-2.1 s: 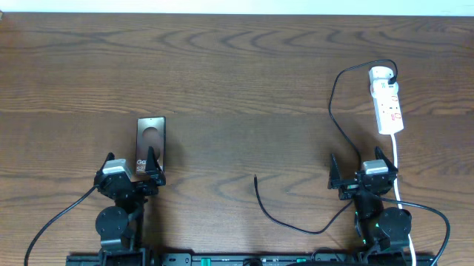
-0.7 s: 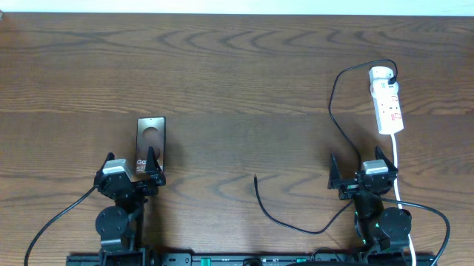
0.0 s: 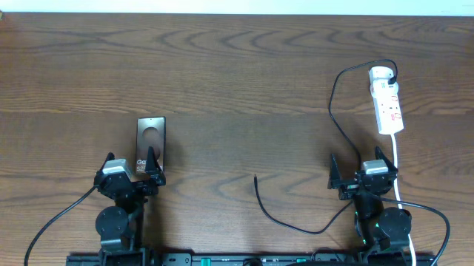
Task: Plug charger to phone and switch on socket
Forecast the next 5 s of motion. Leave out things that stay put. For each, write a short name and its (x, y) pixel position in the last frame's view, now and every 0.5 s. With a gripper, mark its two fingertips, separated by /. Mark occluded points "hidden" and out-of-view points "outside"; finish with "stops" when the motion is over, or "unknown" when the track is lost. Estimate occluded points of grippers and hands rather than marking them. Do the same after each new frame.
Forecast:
robot's left gripper: (116, 155)/(151, 149) (116, 155)/(151, 149) (116, 155)/(151, 149) (116, 155)/(151, 149) (113, 150)/(150, 145) (105, 98)/(144, 90) (129, 122)/(161, 115) (124, 124)/(157, 118) (126, 130)/(159, 125) (134, 138)/(165, 133) (136, 141)/(167, 136)

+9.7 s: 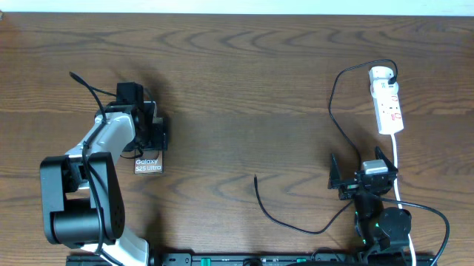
Galaxy smartphone: (149, 146) (149, 146) (149, 146) (149, 144) (147, 111) (163, 101) (165, 97) (165, 97) (165, 96) (155, 112) (146, 133)
robot's left gripper: (139, 145)/(163, 144) (139, 145)/(163, 144) (139, 145)/(163, 144) (139, 144)/(163, 143) (133, 108)/(160, 105) (155, 106)/(170, 88) (164, 110)/(155, 80) (171, 111)/(158, 79) (172, 111)/(159, 79) (151, 132)/(145, 103) (144, 145)/(145, 116)

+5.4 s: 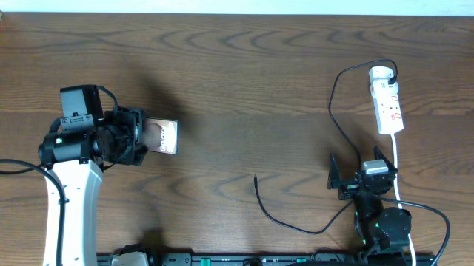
Galaxy smartphone: (148, 134) (152, 135) (164, 137) (169, 137) (170, 138) (172, 138) (174, 139) (178, 141) stops
robot's left gripper: (144, 147)/(146, 118) (147, 147)/(150, 118) (163, 150)/(164, 121) (164, 150)/(165, 122) (164, 151)/(166, 122) (167, 151)/(169, 123) (169, 152)/(168, 124) (173, 154)/(172, 125) stops
robot's right gripper: (332, 154)/(372, 148) (328, 144)/(367, 134) (272, 92)/(283, 86) (218, 115)/(220, 114) (192, 128)/(199, 127) (179, 135)/(188, 133) (176, 136)/(183, 134) (174, 136)/(181, 134) (175, 135)/(180, 134) stops

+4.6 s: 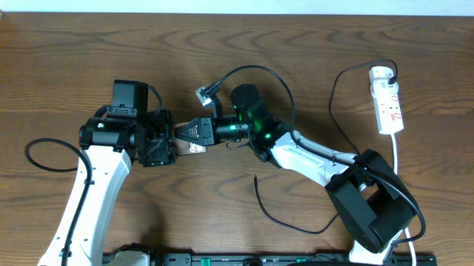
Galaxy smartphone: (179, 140) (179, 140) (179, 140) (182, 134) (186, 128) (188, 121) (186, 110) (183, 100) (181, 98) (180, 97) (181, 94)
robot's left gripper: (174, 154)/(171, 125) (174, 154)/(171, 125) (174, 153)/(171, 125) (174, 157)/(171, 122) (176, 154)/(176, 119) (172, 143)/(174, 107) (168, 135)/(170, 99) (160, 124)/(161, 89) (161, 119)/(166, 85) (161, 112)/(165, 80) (162, 102)/(166, 74)
robot's right gripper: (176, 134)/(179, 133) (178, 134)/(179, 133) (179, 133)/(179, 133) (179, 133)/(179, 133) (182, 128)/(183, 128) (201, 112)/(201, 112) (197, 92)/(197, 93) (193, 93)/(193, 94) (189, 94)/(189, 95) (188, 93)/(188, 94) (188, 90)/(188, 90)

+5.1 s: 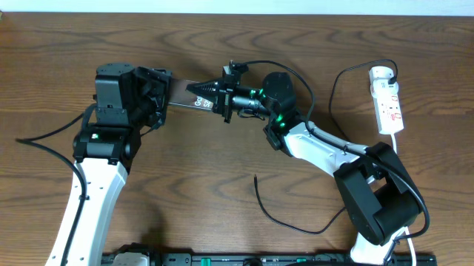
Galaxy smartphone: (181, 93) (183, 92) (187, 89) (189, 86) (190, 84) (190, 83) (190, 83) (190, 83) (191, 85) (179, 83) (144, 75)
robot's left gripper: (164, 97)/(168, 71) (167, 94)/(173, 69) (168, 97)/(173, 70) (171, 89)/(173, 62) (179, 90)/(180, 66) (179, 86)/(180, 65) (180, 79)/(180, 73) (180, 76)/(180, 75) (180, 77)/(180, 76) (176, 77)/(176, 76) (123, 57)/(123, 56)
robot's right gripper: (188, 89)/(188, 90) (190, 88)/(190, 89) (196, 83)/(196, 84) (198, 82)/(198, 83) (200, 80)/(200, 81) (200, 80)/(200, 81) (200, 81)/(200, 81) (200, 81)/(200, 81) (200, 76)/(200, 85) (201, 63)/(199, 96) (237, 56)/(235, 73)

